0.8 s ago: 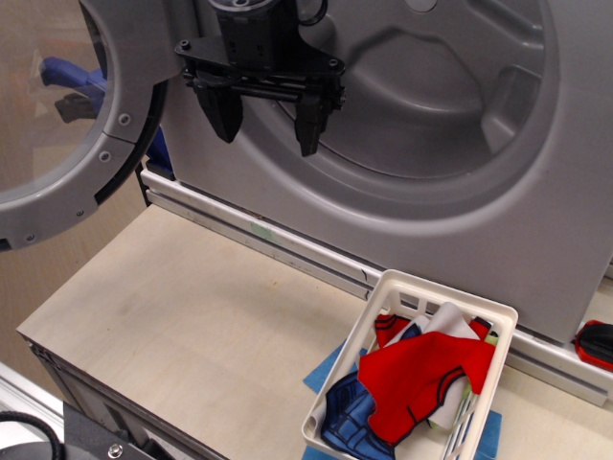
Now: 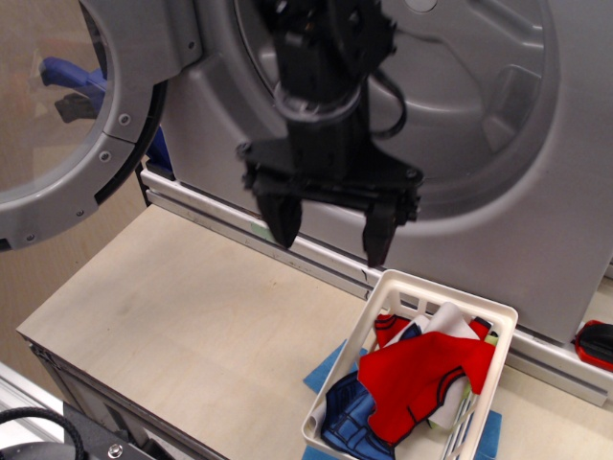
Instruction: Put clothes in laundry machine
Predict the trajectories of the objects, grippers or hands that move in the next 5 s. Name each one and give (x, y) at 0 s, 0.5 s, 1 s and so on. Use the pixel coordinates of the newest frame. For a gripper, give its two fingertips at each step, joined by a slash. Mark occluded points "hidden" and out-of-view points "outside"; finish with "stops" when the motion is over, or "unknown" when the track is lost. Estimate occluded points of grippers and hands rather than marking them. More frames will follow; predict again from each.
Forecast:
red shirt: (421, 381) (421, 381) (421, 381) (420, 382) (428, 376) (439, 368) (450, 360) (428, 297) (384, 198) (373, 143) (385, 121)
blue jeans cloth: (366, 404) (366, 404) (366, 404) (366, 404) (373, 403) (382, 401) (391, 399) (373, 342) (338, 250) (334, 194) (353, 166)
white cloth: (421, 366) (421, 366) (421, 366) (421, 368) (426, 368) (432, 369) (438, 369) (419, 311) (383, 216) (374, 162) (386, 140)
black robot gripper: (285, 246)/(375, 265) (321, 317)/(414, 338) (343, 349)/(432, 374) (359, 365)/(443, 395) (380, 366)/(447, 389) (404, 363)/(450, 378) (427, 360)/(453, 368) (408, 299)/(426, 304) (363, 200)/(380, 205) (353, 145)/(369, 149) (372, 124)/(385, 126)

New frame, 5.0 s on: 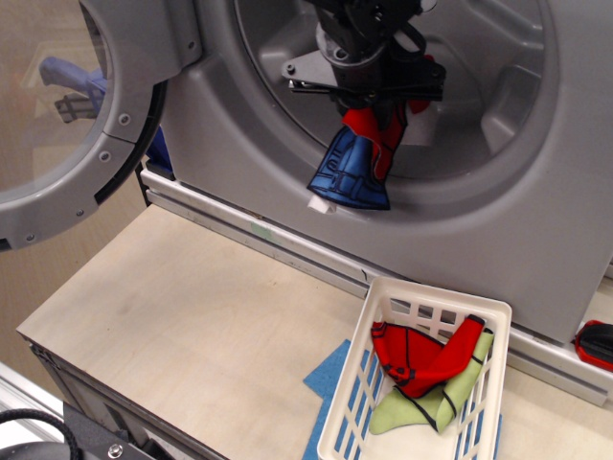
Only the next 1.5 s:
red shirt: (385, 121) (397, 114) (398, 126) (398, 132)
blue jeans cloth: (353, 166) (369, 155) (374, 166) (374, 171)
white cloth: (386, 140) (400, 130) (401, 140) (400, 146)
black robot gripper: (372, 124)/(385, 126) (383, 115)/(397, 117) (366, 125)/(420, 128) (356, 125)/(438, 128)

